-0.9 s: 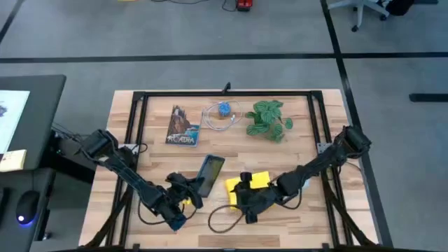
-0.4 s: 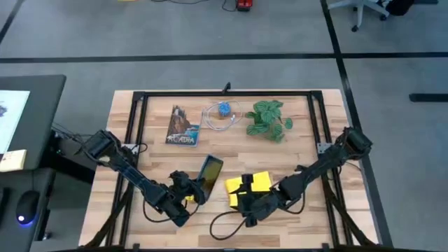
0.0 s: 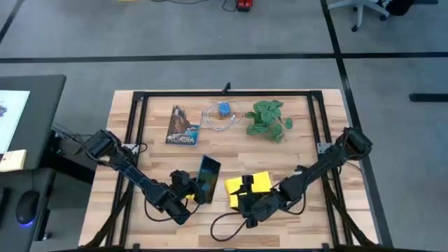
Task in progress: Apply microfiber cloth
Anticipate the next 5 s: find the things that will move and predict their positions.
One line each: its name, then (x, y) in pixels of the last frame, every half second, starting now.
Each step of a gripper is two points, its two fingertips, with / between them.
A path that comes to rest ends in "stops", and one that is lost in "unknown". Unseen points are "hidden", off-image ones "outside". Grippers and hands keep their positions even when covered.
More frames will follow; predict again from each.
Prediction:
left gripper: (205, 182)/(202, 187) (202, 188)/(204, 195) (193, 165)/(197, 173) (212, 141)/(213, 147) (195, 129)/(194, 135) (182, 137)/(181, 143) (181, 144)/(181, 150) (181, 149)/(181, 154) (179, 145)/(179, 150) (176, 138)/(176, 144) (176, 137)/(176, 143)
right gripper: (230, 194)/(232, 208) (227, 193)/(230, 207) (245, 142)/(245, 156) (268, 126)/(267, 136) (275, 125)/(273, 133) (274, 131)/(273, 139) (273, 135)/(272, 144) (275, 143)/(276, 152) (278, 148)/(281, 158) stops

